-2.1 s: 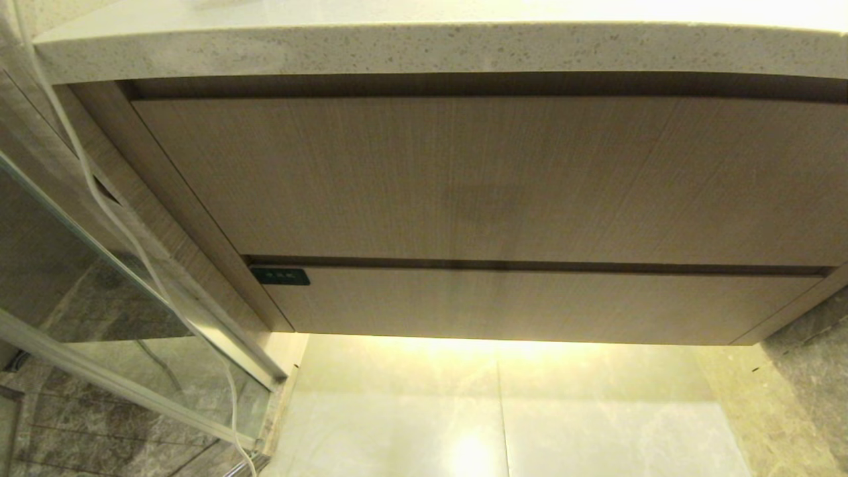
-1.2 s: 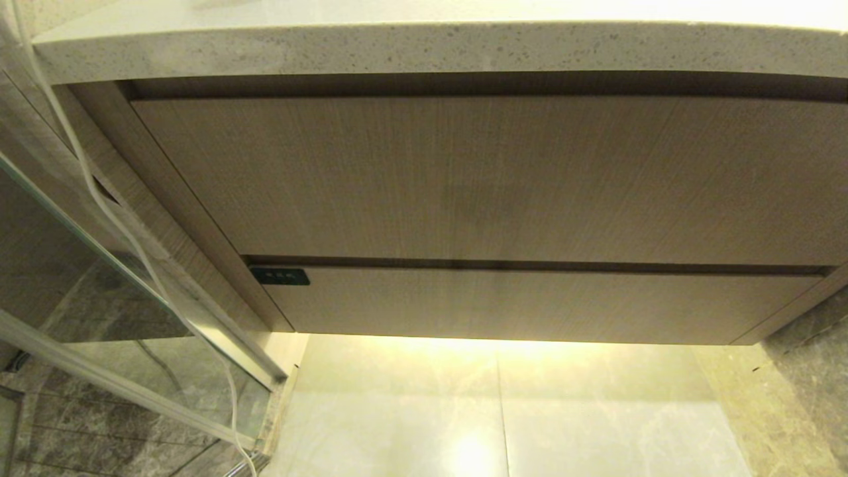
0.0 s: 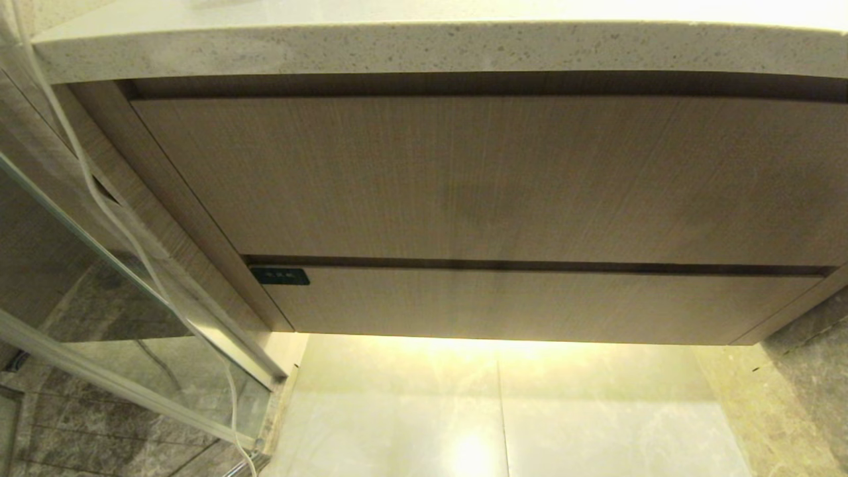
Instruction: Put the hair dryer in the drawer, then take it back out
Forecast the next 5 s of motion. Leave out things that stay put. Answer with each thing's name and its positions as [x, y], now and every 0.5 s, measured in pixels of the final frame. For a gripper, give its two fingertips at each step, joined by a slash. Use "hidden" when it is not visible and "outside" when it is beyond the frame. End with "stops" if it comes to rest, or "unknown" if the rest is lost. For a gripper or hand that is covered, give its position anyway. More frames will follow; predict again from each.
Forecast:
robot's right gripper: outside outside [837, 403]/[835, 399] [745, 370]/[744, 367] [656, 347]/[655, 344] [603, 361]/[595, 342] [558, 357]/[545, 305] [549, 351]/[539, 288] [556, 347]/[550, 282] [549, 331]/[548, 268] [549, 329]/[549, 268]

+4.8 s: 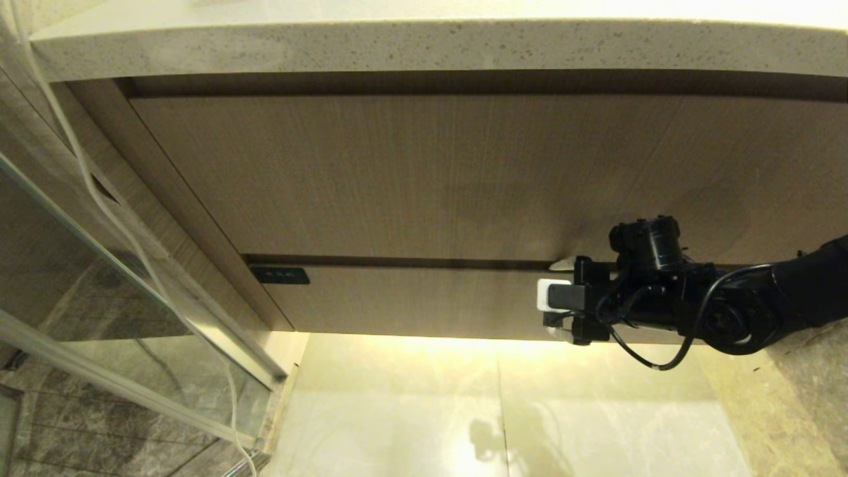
wooden drawer: [525, 303] [525, 303] [525, 303] [525, 303] [526, 316] [527, 339] [529, 357] [530, 362] [530, 370] [532, 382] [534, 395]
robot's right gripper: [547, 328]/[547, 267] [545, 324]/[548, 264] [541, 317]/[546, 259] [537, 323]/[542, 267] [555, 359]/[552, 299] [573, 375]/[566, 310] [644, 403]/[627, 317] outside/[802, 377] outside outside outside

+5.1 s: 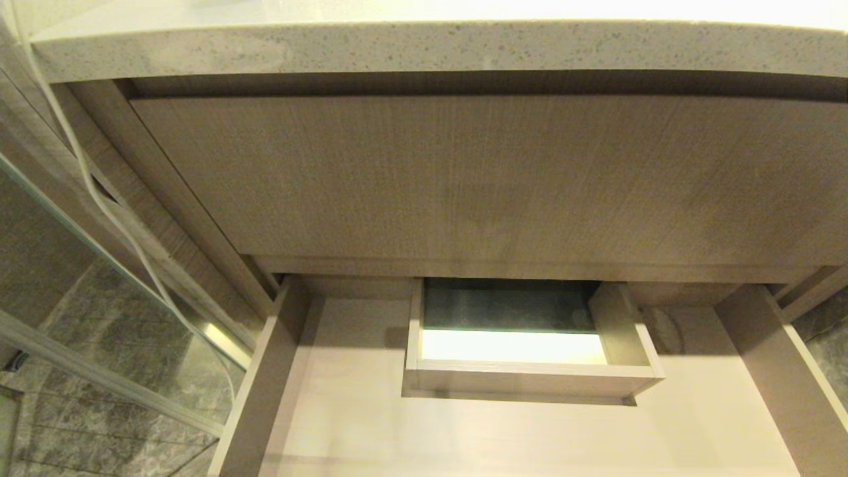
wooden drawer: [534, 396] [535, 401] [535, 403] [535, 403] [535, 403] [535, 403] [535, 403] [535, 403] [535, 403] [535, 409] [555, 421]

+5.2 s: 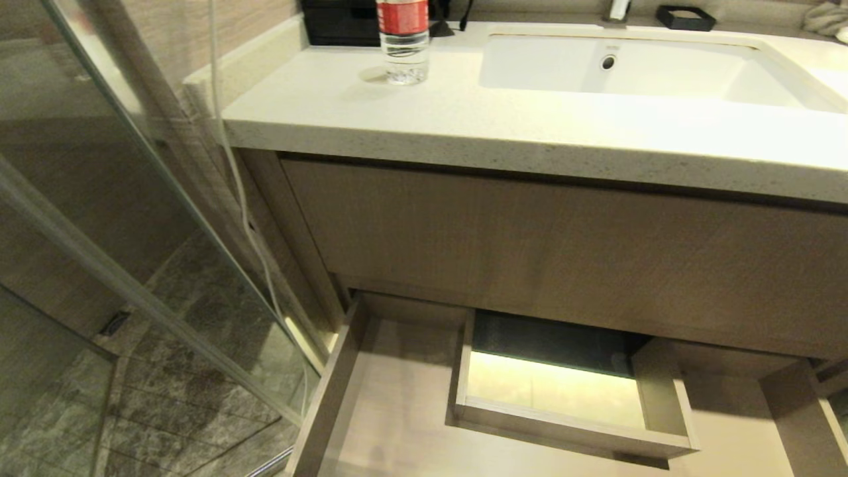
wooden drawer: [563, 427] [575, 433] [586, 439] [599, 444] [624, 449] [629, 450] [621, 449] [590, 442] [570, 436] [567, 435] [537, 427]

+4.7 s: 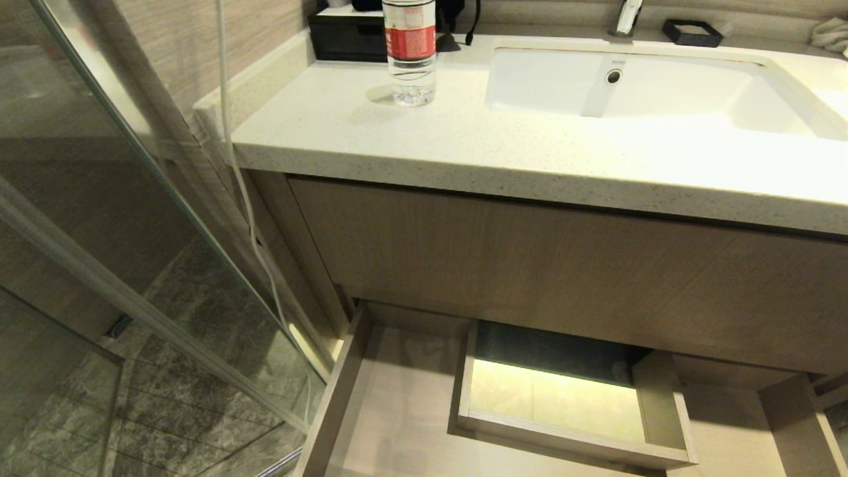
wooden drawer: [567, 435] [522, 423] [493, 418] [485, 416] [486, 418] [488, 421] [494, 425] [531, 439] [555, 450] stops

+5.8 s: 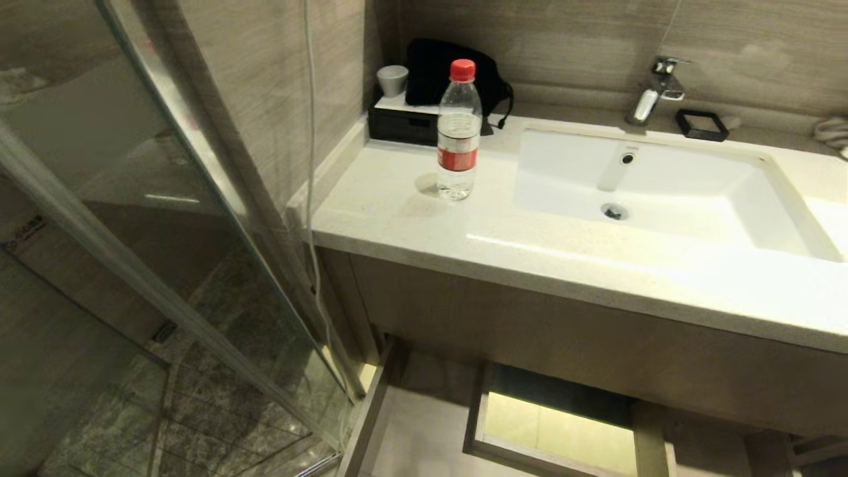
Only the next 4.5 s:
wooden drawer: [551, 453] [500, 437] [486, 433] [510, 442] [533, 451] [549, 457] [549, 457] [546, 456] [527, 451] [507, 445]

